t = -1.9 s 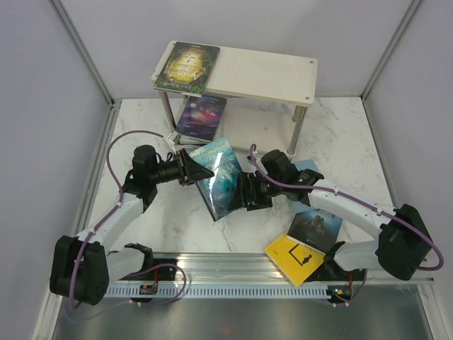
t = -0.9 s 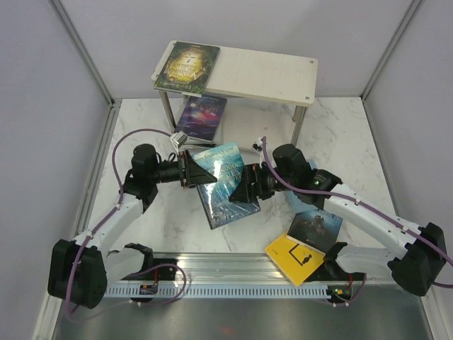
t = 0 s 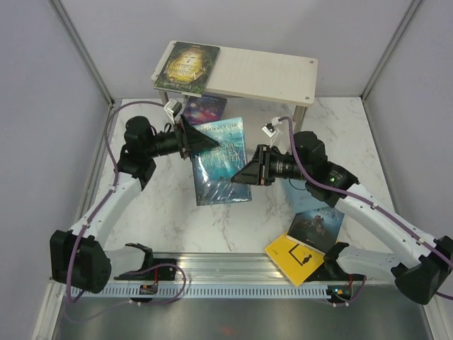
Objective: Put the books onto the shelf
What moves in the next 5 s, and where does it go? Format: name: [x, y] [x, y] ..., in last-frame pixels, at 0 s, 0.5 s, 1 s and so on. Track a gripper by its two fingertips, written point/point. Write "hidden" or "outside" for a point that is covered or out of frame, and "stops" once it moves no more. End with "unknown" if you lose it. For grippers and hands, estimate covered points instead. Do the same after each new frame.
teal ocean-cover book: [221, 161] [226, 135] [202, 55] [201, 41] [186, 51] [191, 55] [200, 60] [199, 61] [188, 62] [187, 65] [192, 66]
robot's left gripper: [216, 150]/[218, 143] [167, 137]/[177, 127] [166, 145]/[177, 134] [168, 148]/[179, 136] [168, 152]/[179, 140] [168, 152]/[179, 140] [168, 152]/[179, 140] [169, 153]/[180, 140] [169, 153]/[180, 141] [167, 138]/[178, 123] [164, 112]/[175, 97]
robot's right gripper: [233, 178]/[236, 178] [239, 139]/[243, 141] [217, 56]/[218, 61] [210, 45]/[211, 51] [198, 54]/[199, 60] [197, 57]/[200, 66] [219, 52]/[224, 68] [219, 65]/[221, 71] [199, 67]/[201, 73] [196, 56]/[206, 79] [201, 65]/[211, 86]

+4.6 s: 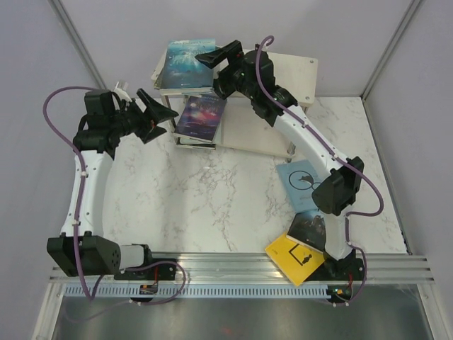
teal ocean-cover book: [188, 66] [194, 67] [197, 64] [196, 64] [194, 64] [189, 62] stops
robot's left gripper: [166, 129]/[177, 114] [163, 108]/[174, 93] [157, 100]/[169, 85] [154, 97]/[167, 81] [153, 104]/[166, 88] [152, 107]/[165, 91] [151, 107]/[164, 91] [190, 120]/[205, 111] [244, 183]/[260, 176] [263, 202]/[280, 194] [284, 201]/[299, 189]
robot's right gripper: [198, 57]/[208, 79] [200, 66]/[210, 87] [211, 66]/[221, 86] [243, 69]/[243, 69] [227, 58]/[227, 58] [217, 54]/[217, 54] [212, 48]/[213, 55] [295, 56]/[304, 73] [313, 145]/[328, 163] [317, 175]/[334, 192] [312, 180]/[328, 196]

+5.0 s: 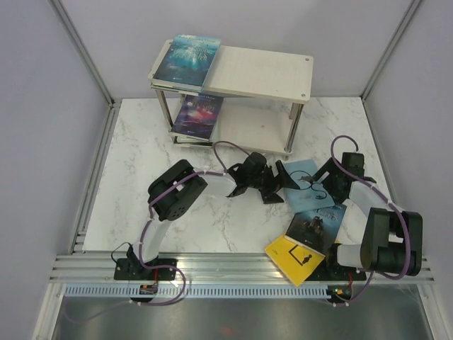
light blue book: [306, 186] [298, 182] [282, 180] [249, 123] [214, 65] [185, 34] [170, 41] [174, 49] [174, 55] stops
robot's left gripper: [284, 201]/[299, 189] [296, 194]/[297, 193] [279, 205]/[280, 204] [237, 146]/[238, 145] [215, 81]/[216, 80] [179, 54]/[179, 52] [164, 56]/[163, 54] [170, 67]/[163, 45] [169, 68]/[165, 46] [162, 65]/[169, 51] [149, 70]/[164, 58]
robot's right gripper: [312, 180]/[328, 196] [307, 184]/[317, 197] [312, 163]/[326, 182] [288, 104]/[296, 117] [255, 50]/[257, 62] [246, 54]/[247, 67] [242, 64]/[243, 79] [242, 69]/[243, 83] [244, 72]/[244, 87] [244, 78]/[245, 92] [244, 79]/[245, 92]

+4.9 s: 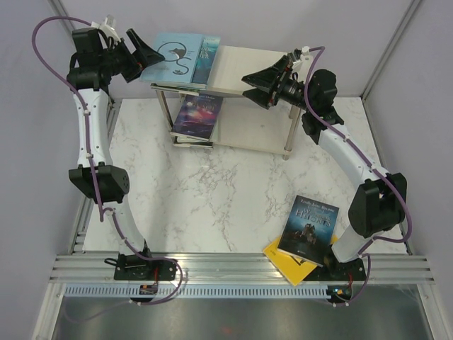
light blue book: [173, 58] [174, 58] [177, 58] [182, 57] stops
dark Wuthering Heights book: [309, 230] [309, 230] [309, 230] [309, 230] [309, 230] [309, 230] [309, 230] [307, 228] [305, 225] [302, 222] [294, 215]
robot's left gripper: [149, 70]/[164, 58] [156, 65]/[175, 55] [161, 63]/[181, 53] [165, 61]/[186, 52] [118, 55]/[144, 42] [172, 127]/[197, 125] [245, 205]/[261, 207] [287, 225]/[301, 225] [288, 222]/[302, 223] [276, 223]/[293, 225] [284, 227]/[289, 225]
robot's right gripper: [244, 79]/[245, 92] [243, 80]/[245, 93] [243, 81]/[245, 94] [243, 82]/[245, 94] [243, 85]/[245, 96] [284, 118]/[301, 131] [319, 173]/[341, 189] [322, 198]/[344, 216] [323, 210]/[342, 227] [318, 221]/[326, 228] [317, 219]/[317, 219]

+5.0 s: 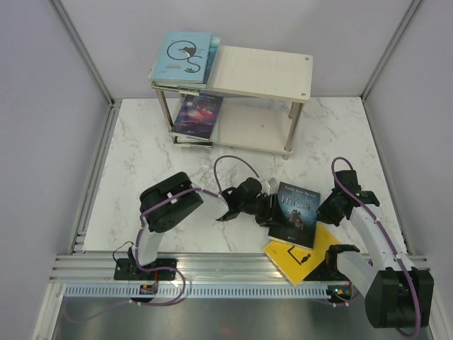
dark Wuthering Heights book: [294, 215] [293, 211] [256, 156] [209, 45] [176, 29] [176, 33] [180, 41] [181, 48] [181, 50] stops
robot's left gripper: [283, 227]/[290, 226] [286, 220]/[289, 219] [249, 177]/[253, 176] [200, 70]/[202, 68] [161, 43]/[161, 39] [168, 48]/[167, 44] [171, 55]/[170, 52] [168, 55]/[165, 39] [167, 56]/[168, 42] [158, 55]/[167, 42] [156, 53]/[171, 41]
robot's right gripper: [317, 219]/[317, 219] [302, 183]/[319, 199] [303, 131]/[318, 148] [290, 108]/[299, 124] [286, 116]/[295, 132] [284, 119]/[293, 135] [283, 125]/[292, 141] [283, 126]/[292, 143] [282, 128]/[292, 145] [282, 130]/[292, 147] [282, 132]/[292, 148]

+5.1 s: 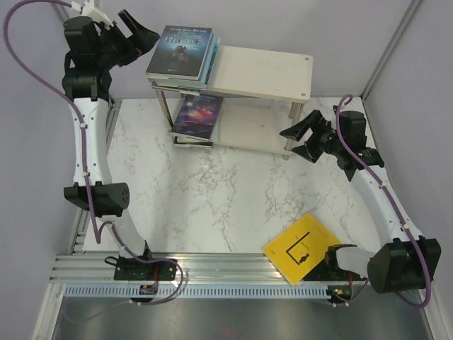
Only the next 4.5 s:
yellow book: [302, 248] [302, 248] [302, 248] [301, 248] [292, 247] [265, 240] [241, 234] [241, 234] [245, 236] [243, 231]
robot's left gripper: [138, 47]/[157, 35] [129, 73]/[157, 66] [235, 185]/[257, 194] [240, 246]/[258, 259] [254, 258]/[272, 277] [217, 258]/[239, 268] [200, 220]/[223, 223] [212, 224]/[230, 225] [233, 236]/[244, 234] [240, 230]/[242, 230]
robot's right gripper: [282, 133]/[293, 148] [290, 134]/[306, 147] [307, 189]/[330, 200] [304, 217]/[325, 228] [299, 220]/[319, 231] [241, 193]/[256, 203] [263, 185]/[283, 195] [265, 224]/[281, 237] [244, 223]/[257, 237] [251, 223]/[263, 236]

